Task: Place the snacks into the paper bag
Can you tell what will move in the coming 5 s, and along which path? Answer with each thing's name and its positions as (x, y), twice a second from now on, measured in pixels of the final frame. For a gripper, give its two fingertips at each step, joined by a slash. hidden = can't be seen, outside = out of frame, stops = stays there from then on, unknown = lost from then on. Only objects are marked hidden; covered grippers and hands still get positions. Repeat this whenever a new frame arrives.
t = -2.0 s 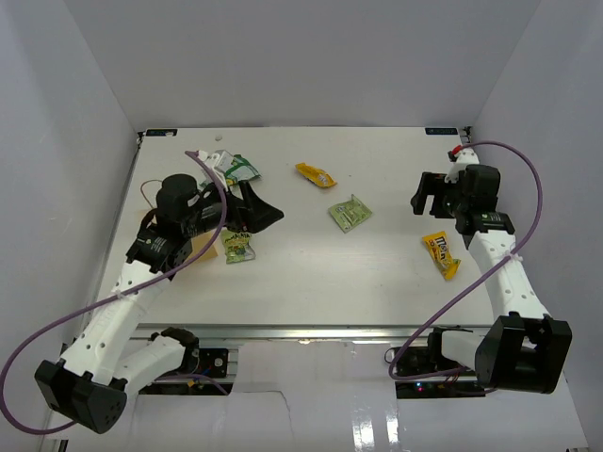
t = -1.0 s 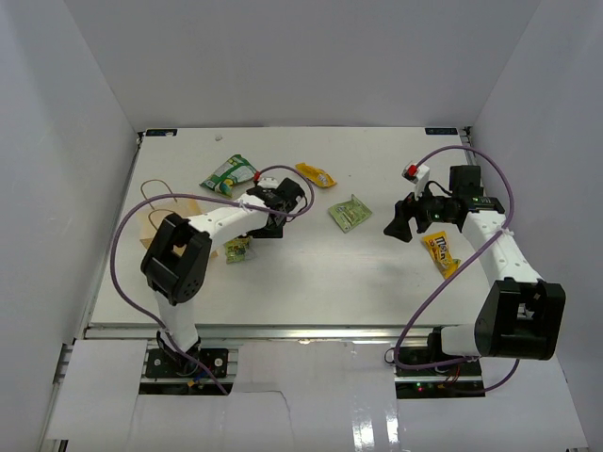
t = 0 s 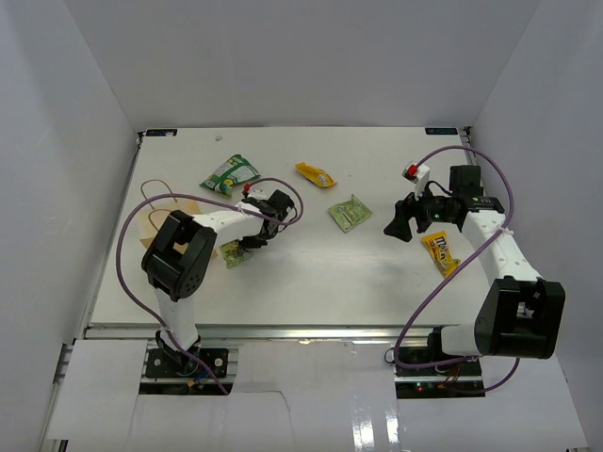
small green printed snack packet: (234, 251) (249, 233) (227, 190) (190, 194) (171, 192) hidden hidden hidden hidden hidden hidden
pale green snack packet: (350, 214) (350, 214) (350, 214) (350, 214) (350, 214) (350, 214) (350, 214) (350, 214) (349, 215) (345, 218) (263, 205)
robot's left gripper: (239, 245)/(242, 245) (253, 220)/(254, 220) (218, 173)/(220, 171) (173, 191)/(173, 188) (154, 190)/(154, 188) (157, 208)/(158, 185) (171, 181)/(187, 156) (172, 166)/(199, 155) (172, 161)/(199, 151) (167, 156)/(193, 147) (149, 136)/(174, 135)
robot's right gripper: (384, 231)/(400, 214) (385, 230)/(400, 214) (384, 230)/(399, 215) (384, 230)/(399, 214) (384, 229)/(399, 213) (379, 227)/(394, 211) (360, 207)/(379, 195) (353, 210)/(367, 197) (352, 210)/(358, 204) (350, 215)/(351, 214) (262, 185)/(262, 183)

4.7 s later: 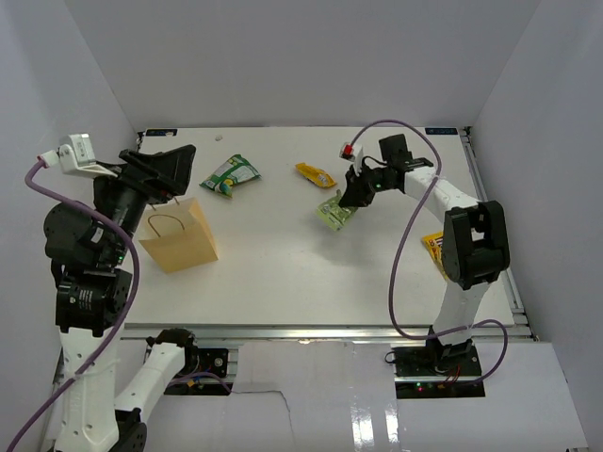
pale green snack packet: (336, 211) (230, 203) (169, 187) (168, 185) (171, 209) (172, 221) hidden hidden hidden hidden hidden
robot's left gripper: (165, 152)/(192, 144) (142, 137)/(166, 138) (133, 152)/(155, 157) (141, 154)/(163, 156) (145, 154)/(167, 156) (160, 152)/(182, 152) (233, 146)/(254, 137) (259, 178)/(282, 188) (240, 170)/(259, 186) (226, 171)/(244, 185) (233, 176)/(233, 176)
robot's right gripper: (339, 204)/(339, 203) (208, 178)/(208, 177) (174, 170)/(175, 168) (167, 162)/(168, 160) (172, 193)/(175, 186) (180, 207)/(192, 180) (301, 209)/(307, 184) (345, 229)/(351, 205) (358, 229)/(364, 207) stops

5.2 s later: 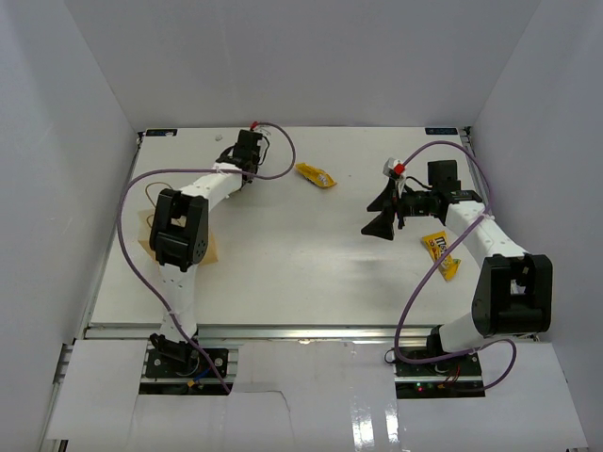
large green and white snack bag: hidden (173, 129) (165, 159) (148, 190) (142, 191) (140, 194) (150, 199) hidden hidden hidden hidden
brown paper bag: (180, 235) (180, 235) (180, 235) (180, 235) (180, 235) (180, 235) (180, 235) (169, 237) (163, 237) stops
robot's left gripper: (235, 171)/(235, 171) (201, 124)/(201, 124) (155, 170)/(155, 170) (146, 198)/(146, 198) (148, 200)/(148, 200) (145, 201)/(145, 201) (146, 209)/(146, 209) (144, 222)/(151, 195) (150, 202)/(166, 172) (179, 159)/(211, 156) (177, 173)/(210, 173)
robot's right gripper: (361, 230)/(367, 209) (361, 229)/(367, 208) (362, 230)/(368, 208) (362, 232)/(368, 210) (362, 232)/(368, 210) (362, 235)/(368, 213) (362, 235)/(368, 213) (362, 235)/(368, 213) (367, 229)/(380, 211) (416, 236)/(444, 223) (427, 255)/(451, 246)

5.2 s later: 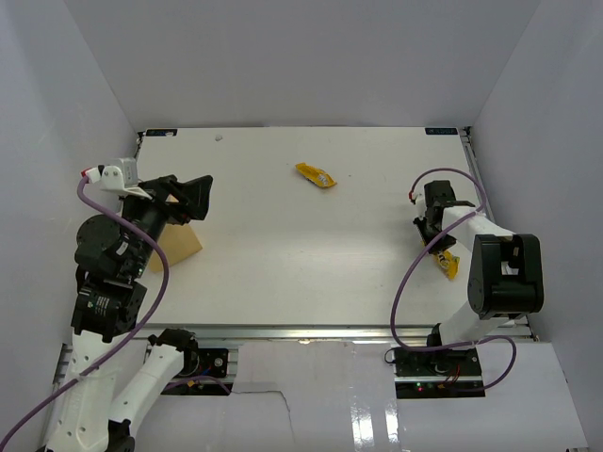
yellow M&M's packet: (441, 256) (416, 250) (280, 204) hidden hidden (168, 211) (168, 211) hidden hidden hidden hidden
robot's left gripper: (176, 175)/(210, 175) (176, 168)/(209, 169) (159, 136)/(192, 142) (138, 141)/(169, 150) (136, 148)/(165, 157) (139, 151)/(168, 158) (149, 154)/(177, 159) (184, 180)/(210, 180) (194, 182)/(217, 180) (204, 180)/(224, 174) (212, 176)/(229, 168)
robot's right gripper: (435, 253)/(443, 249) (412, 247)/(414, 245) (277, 207)/(277, 204) (160, 186)/(161, 183) (140, 181)/(142, 178) (132, 194)/(141, 176) (155, 189)/(166, 166) (311, 194)/(329, 176) (323, 195)/(338, 179) (318, 193)/(328, 180) (323, 185)/(323, 185)

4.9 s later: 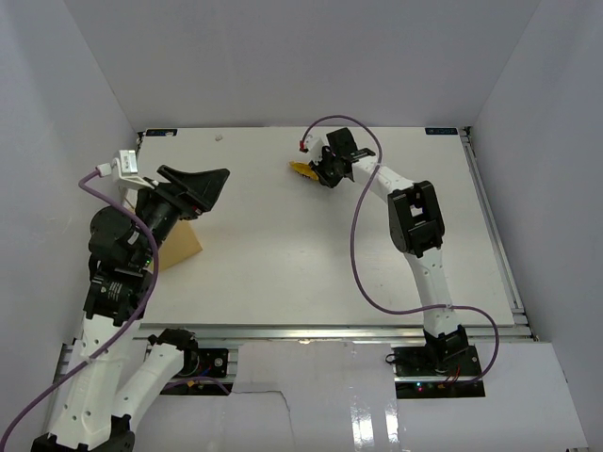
slim yellow candy packet: (308, 172) (305, 179) (301, 186) (298, 194) (296, 196) (294, 199) (291, 202) (285, 204) (215, 168) (180, 190) (163, 199)
robot's left gripper: (209, 177)/(227, 169) (230, 178)/(245, 165) (264, 196)/(279, 176) (272, 201)/(287, 181) (274, 197)/(285, 183) (274, 196)/(284, 184) (277, 191)/(279, 190) (270, 189)/(270, 189) (193, 156)/(193, 156) (151, 177)/(151, 177) (126, 175)/(126, 175)
robot's right gripper: (322, 183)/(323, 182) (328, 204)/(328, 204) (322, 200)/(323, 199) (307, 207)/(307, 207) (304, 211)/(304, 210) (301, 219)/(301, 219) (300, 223)/(300, 223) (299, 231)/(301, 219) (299, 234)/(303, 212) (305, 231)/(309, 209) (310, 231)/(315, 210)

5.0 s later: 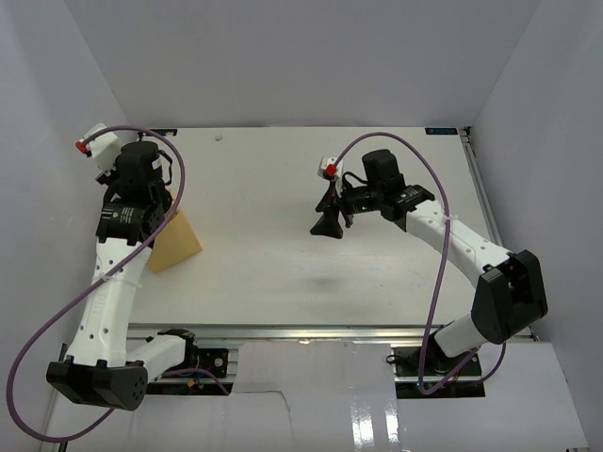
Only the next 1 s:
slim yellow candy packet: (162, 200) (164, 206) (163, 215)
robot's left gripper: (126, 176)/(126, 176) (119, 199)/(143, 178) (158, 164)/(189, 151)
robot's right gripper: (310, 231)/(315, 210) (312, 229)/(317, 209) (327, 220)/(342, 198)

